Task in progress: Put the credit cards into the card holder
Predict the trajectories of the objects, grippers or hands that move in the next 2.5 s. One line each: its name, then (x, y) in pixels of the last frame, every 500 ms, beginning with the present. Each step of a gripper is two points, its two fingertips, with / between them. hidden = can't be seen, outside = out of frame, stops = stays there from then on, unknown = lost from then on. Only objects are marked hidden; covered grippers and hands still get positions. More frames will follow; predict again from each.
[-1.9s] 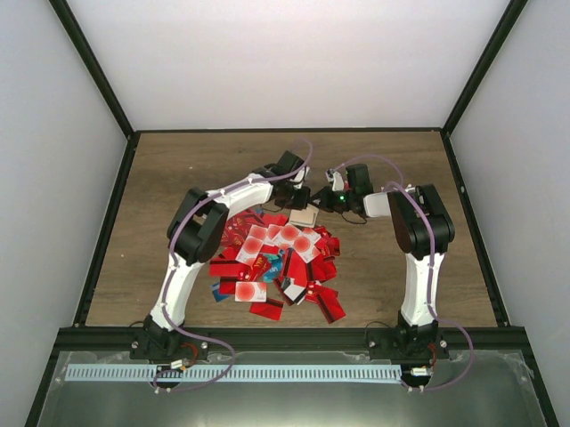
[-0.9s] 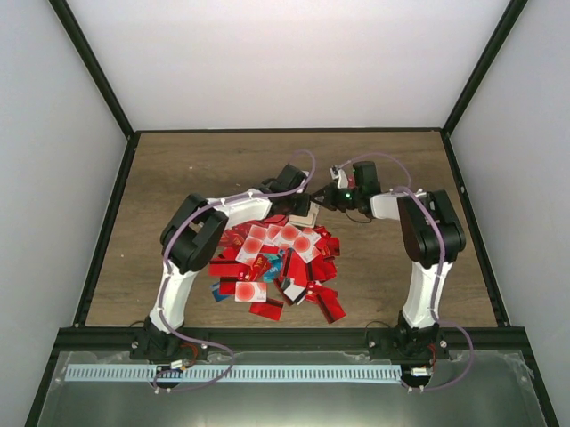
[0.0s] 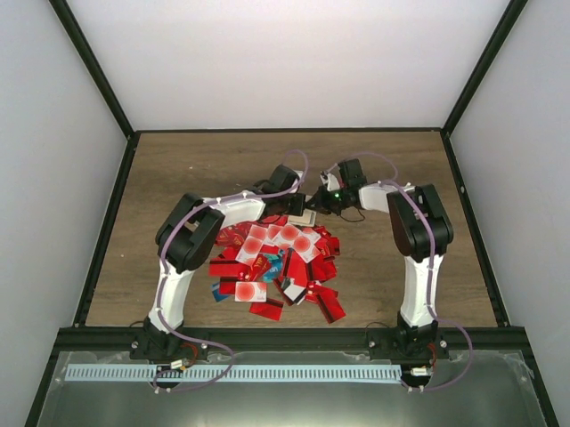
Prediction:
robot's left gripper: (302, 207)/(302, 208) (300, 209)/(300, 209) (300, 213)/(303, 214) (298, 222)/(305, 224) (287, 212)/(303, 214) (240, 173)/(270, 177)
robot's right gripper: (305, 207)/(305, 207) (304, 207)/(304, 207) (305, 209)/(305, 209) (306, 211)/(306, 211) (306, 189)/(323, 191) (345, 160)/(375, 157)

